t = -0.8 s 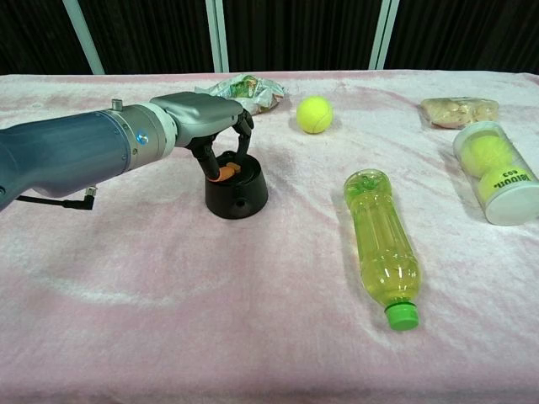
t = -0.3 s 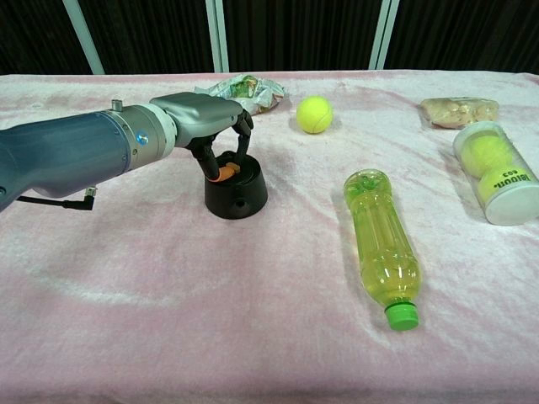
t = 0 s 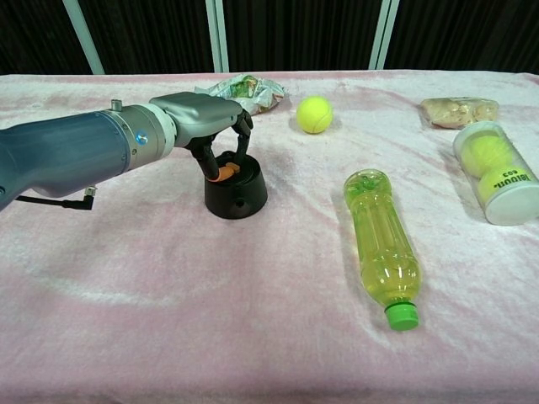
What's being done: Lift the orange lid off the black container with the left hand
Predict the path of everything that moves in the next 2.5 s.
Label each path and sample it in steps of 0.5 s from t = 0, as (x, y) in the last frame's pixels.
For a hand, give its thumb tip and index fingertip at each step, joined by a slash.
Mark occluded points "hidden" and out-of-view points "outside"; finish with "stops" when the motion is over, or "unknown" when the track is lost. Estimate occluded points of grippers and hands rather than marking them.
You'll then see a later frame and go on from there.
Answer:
black lid with orange knob: (235, 171) (236, 171) (240, 165) (211, 137) (179, 165) (174, 183)
five-fingered robot hand: (230, 173)/(238, 163) (232, 172)/(239, 163) (237, 162)/(245, 154) (207, 134)/(214, 126) (175, 162)/(182, 155) (169, 186)/(183, 173)

